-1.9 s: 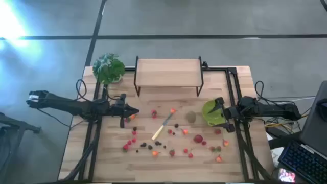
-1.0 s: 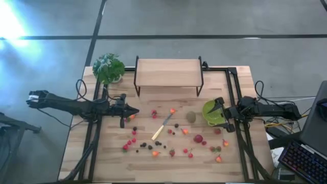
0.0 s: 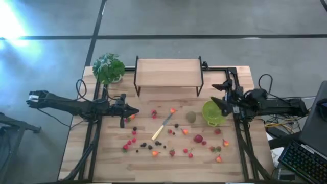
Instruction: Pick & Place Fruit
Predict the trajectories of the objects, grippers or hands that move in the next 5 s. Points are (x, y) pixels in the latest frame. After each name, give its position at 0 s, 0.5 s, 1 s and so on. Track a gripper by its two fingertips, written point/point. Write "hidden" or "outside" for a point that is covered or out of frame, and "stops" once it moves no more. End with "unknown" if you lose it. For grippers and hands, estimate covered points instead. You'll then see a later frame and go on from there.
green colander: (215, 112) (215, 112) (215, 112) (215, 112) (215, 112) (215, 113) (215, 113) (214, 114) (208, 113) (201, 111) (188, 100)
robot's right gripper: (211, 96)/(212, 85) (204, 95)/(205, 86) (208, 104)/(211, 99) (214, 104)/(220, 99) (210, 103)/(212, 97) (208, 103)/(208, 98) (208, 104)/(209, 101) (209, 104)/(209, 103) (211, 105)/(211, 105) (206, 105)/(206, 105) (190, 87)/(190, 87)

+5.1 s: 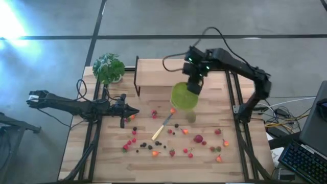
green colander: (184, 96) (179, 75) (185, 65) stops
robot's right gripper: (187, 84)/(187, 84) (186, 67)/(186, 67) (193, 61)/(193, 61) (194, 62)/(194, 62) (194, 63)/(195, 62) (194, 59)/(196, 57) (199, 57)/(203, 54) (211, 70)/(213, 67) (219, 95)/(220, 93) (221, 111)/(223, 108) (225, 121)/(227, 117)

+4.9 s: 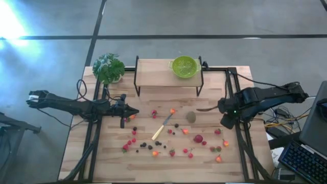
red strawberry: (218, 131) hidden hidden hidden hidden hidden hidden hidden hidden (188, 83) (183, 68)
robot's right gripper: (225, 120)/(227, 116) (222, 126)/(224, 122) (222, 131)/(224, 127) (222, 132)/(223, 128) (222, 133)/(223, 129) (221, 133)/(222, 130) (221, 131)/(221, 130) (220, 131)/(220, 131) (204, 122)/(204, 121) (192, 84)/(192, 84) (187, 68)/(187, 68)

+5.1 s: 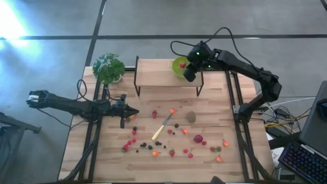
robot's right gripper: (187, 68)/(187, 68) (187, 68)/(187, 68) (189, 68)/(189, 68) (188, 68)/(190, 67) (192, 72)/(194, 69) (198, 93)/(200, 89) (205, 122)/(206, 119) (218, 141)/(220, 136) (216, 149)/(218, 144) (216, 151)/(217, 147) (216, 152)/(217, 148)

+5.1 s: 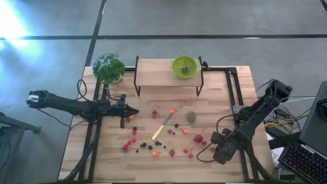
small red strawberry: (213, 149) (213, 149) (213, 149) hidden hidden hidden (201, 113) (190, 86) (186, 73) (185, 68) (184, 69)
robot's right gripper: (216, 152)/(218, 148) (215, 154)/(217, 150) (215, 153)/(216, 150) (215, 153)/(216, 151) (216, 152)/(216, 152) (215, 143)/(215, 143) (201, 113)/(201, 113) (195, 84)/(195, 84) (191, 68)/(191, 68) stops

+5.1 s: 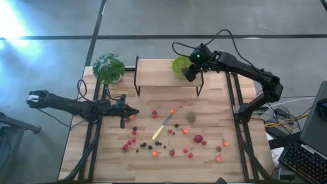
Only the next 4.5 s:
robot's right gripper: (189, 68)/(190, 67) (193, 78)/(195, 74) (202, 109)/(203, 105) (210, 138)/(211, 133) (208, 147)/(210, 141) (205, 146)/(207, 139) (204, 145)/(205, 140) (203, 146)/(204, 140) (204, 145)/(204, 142) (204, 147)/(205, 144)

